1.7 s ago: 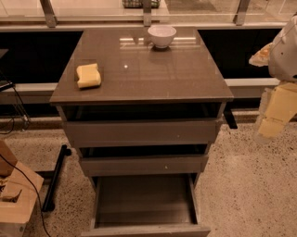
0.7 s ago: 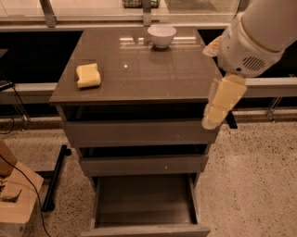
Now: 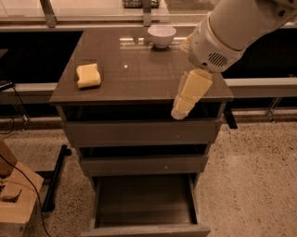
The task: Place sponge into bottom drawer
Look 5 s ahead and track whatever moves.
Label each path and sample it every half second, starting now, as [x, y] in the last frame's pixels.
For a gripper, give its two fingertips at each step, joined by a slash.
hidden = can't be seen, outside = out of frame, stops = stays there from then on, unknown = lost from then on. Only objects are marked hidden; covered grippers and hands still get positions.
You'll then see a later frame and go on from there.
yellow sponge: [89, 75] [89, 75] [89, 75] [89, 75] [89, 75] [89, 75] [89, 75] [89, 75] [89, 75] [87, 73] [81, 68]
robot gripper: [176, 117]/[180, 47] [150, 114]/[164, 52] [110, 105]/[131, 50] [91, 94]/[108, 42] [86, 89]/[102, 38] [86, 92]/[105, 47] [86, 93]/[107, 54] [86, 93]/[109, 59] [84, 91]/[105, 62] [80, 85]/[97, 63] [75, 79]/[87, 61]

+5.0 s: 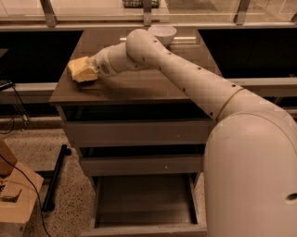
yellow sponge: [81, 68] [78, 60] [79, 68] [81, 83] [85, 109] [91, 131] [102, 138] [126, 155] [132, 162] [138, 175] [139, 181]
robot gripper: [75, 79]/[87, 61] [74, 71]/[84, 53] [75, 81]/[85, 60] [78, 99]/[88, 75] [81, 125]/[93, 100] [87, 147]/[99, 122] [99, 153]/[110, 130] [124, 168]/[133, 147] [129, 175]/[138, 155] [136, 187]/[144, 168] [137, 192]/[145, 175]

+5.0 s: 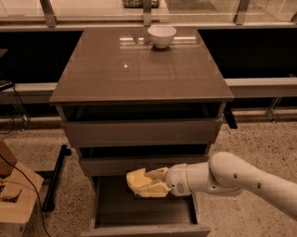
yellow sponge: [139, 181] [140, 183] [139, 184] [139, 185] [139, 184] [140, 184] [142, 185] [143, 189] [148, 197] [151, 204] [152, 204]
robot gripper: [137, 192]/[145, 175] [138, 193]/[145, 178] [138, 193]/[145, 179] [137, 193]/[144, 180] [136, 192]/[145, 181] [136, 192]/[146, 182] [138, 193]/[148, 183] [139, 195]/[149, 187] [142, 202]/[151, 194] [144, 207]/[152, 200] [144, 208]/[151, 198]

